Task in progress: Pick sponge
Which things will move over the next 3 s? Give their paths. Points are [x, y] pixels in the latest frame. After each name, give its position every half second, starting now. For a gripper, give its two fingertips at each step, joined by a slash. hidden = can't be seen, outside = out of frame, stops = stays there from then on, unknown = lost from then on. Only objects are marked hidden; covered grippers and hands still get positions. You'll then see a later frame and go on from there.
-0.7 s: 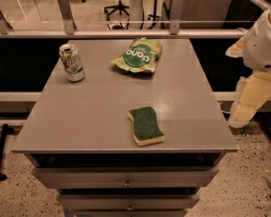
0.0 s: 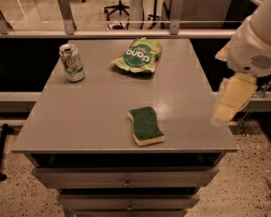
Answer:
green and yellow sponge: [146, 126] [146, 126] [146, 126] [146, 126] [147, 126] [147, 107] [148, 89]
robot gripper: [218, 123]/[217, 57] [175, 126]/[191, 69] [132, 128]/[165, 81] [127, 132]/[166, 101] [130, 136]/[161, 120] [135, 118]/[160, 104] [139, 101]/[158, 88]

